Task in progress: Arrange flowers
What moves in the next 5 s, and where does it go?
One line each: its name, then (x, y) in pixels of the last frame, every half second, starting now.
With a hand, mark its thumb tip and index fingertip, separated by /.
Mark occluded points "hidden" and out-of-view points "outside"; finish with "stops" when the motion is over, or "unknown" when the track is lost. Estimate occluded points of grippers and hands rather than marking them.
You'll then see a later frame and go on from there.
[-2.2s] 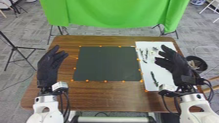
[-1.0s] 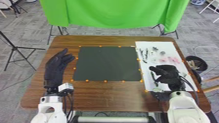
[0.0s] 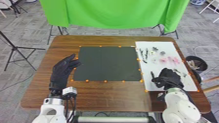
single dark green leafy sprig: (154, 79) (154, 79) (153, 79) (152, 78) (150, 74) (149, 69) (138, 63) (110, 56) (100, 60) (94, 66) (91, 70)
left hand: (75, 55)/(79, 61) (76, 55)/(80, 61) (77, 56)/(80, 61) (77, 56)/(80, 62) (75, 56)/(79, 61) (73, 55)/(77, 61) (58, 51)/(61, 57) (46, 53)/(50, 58) (51, 55)/(54, 59) (58, 56)/(61, 60) (62, 56)/(66, 61)
right hand: (152, 80)/(159, 78) (152, 83)/(156, 81) (153, 84)/(155, 81) (152, 82)/(154, 79) (150, 77)/(153, 75) (148, 72)/(151, 71) (137, 64)/(140, 64) (109, 58)/(112, 57) (99, 62)/(102, 61) (94, 68)/(97, 67) (90, 72)/(93, 71)

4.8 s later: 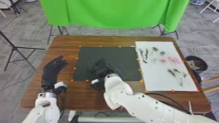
single dark green leafy sprig: (91, 69) (90, 72) (90, 73) (89, 73) (88, 74) stops
left hand: (62, 56)/(66, 61) (62, 56)/(66, 61) (62, 56)/(65, 61) (61, 56)/(64, 61) (59, 57)/(63, 62) (60, 58)/(63, 63) (59, 59)/(62, 63) (54, 63)/(57, 67) stops
right hand: (90, 71)/(93, 70) (90, 73)/(93, 72) (90, 75)/(92, 73) (89, 75)/(92, 73) (89, 76)/(91, 73) (87, 77)/(90, 71) (92, 68)/(98, 62) (128, 52)/(135, 46) (176, 68)/(186, 61) (179, 75)/(186, 68) (180, 79)/(185, 76)

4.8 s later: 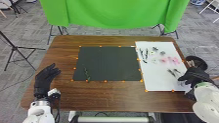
three-branched light green sprig: (178, 76) (177, 76) (159, 57) (135, 61) (113, 67) (108, 68) (105, 68) (104, 69) (103, 71) (103, 73) (103, 73)
left hand: (54, 64)/(58, 69) (55, 64)/(58, 69) (55, 64)/(59, 69) (56, 64)/(59, 69) (56, 65)/(60, 69) (58, 65)/(61, 69) (58, 65)/(61, 69) (58, 64)/(62, 69) (59, 64)/(62, 69) stops
right hand: (178, 80)/(185, 75) (182, 79)/(184, 78) (163, 63)/(166, 64) (138, 66)/(141, 68) (116, 71)/(119, 73) (110, 72)/(113, 75) (108, 72)/(111, 75) (110, 68)/(114, 68) (114, 63)/(119, 61) (118, 58)/(124, 53) (124, 58)/(130, 53)

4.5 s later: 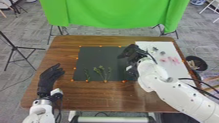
right hand: (118, 58)/(124, 53) (124, 58)/(130, 53) (131, 58)/(136, 54) (137, 58)/(142, 54) (139, 59)/(142, 56) (139, 58)/(142, 56) (135, 56)/(141, 53) (132, 53)/(139, 51) (132, 58)/(139, 53) (133, 59)/(139, 54) (137, 58)/(141, 54)

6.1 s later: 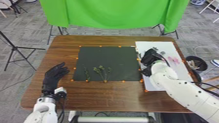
forked dark green sprig: (143, 59) (140, 49) (134, 55) (128, 62) (124, 66) (123, 70) (122, 72) stops
right hand: (141, 62)/(144, 62) (140, 50)/(143, 51) (133, 58)/(136, 59) (126, 66)/(129, 66) (122, 71)/(126, 71) (121, 75)/(124, 75) (121, 77)/(124, 76) (120, 78)/(124, 76) (118, 73)/(124, 69) (135, 61)/(141, 57) (145, 56)/(151, 52)

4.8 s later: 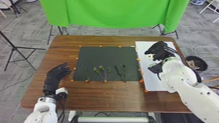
small pale green flower: (154, 61) (154, 61) (154, 62) (154, 63) (146, 57) (115, 52) (90, 59) (77, 70) (72, 72) (76, 72) (78, 73)
left hand: (67, 63)/(69, 68) (67, 63)/(70, 68) (67, 63)/(70, 68) (68, 63)/(70, 68) (66, 63)/(69, 68) (56, 61)/(59, 65) (47, 59)/(50, 63) (44, 57)/(49, 61) (47, 56)/(52, 60) (50, 56)/(54, 60) (51, 56)/(54, 60)
right hand: (145, 53)/(151, 49) (146, 60)/(152, 56) (149, 62)/(153, 59) (152, 63)/(154, 63) (145, 56)/(147, 58) (114, 50)/(116, 53) (88, 58)/(91, 60) (75, 69)/(78, 71) (70, 72)/(73, 73) (74, 72)/(77, 73) (75, 72)/(79, 73)

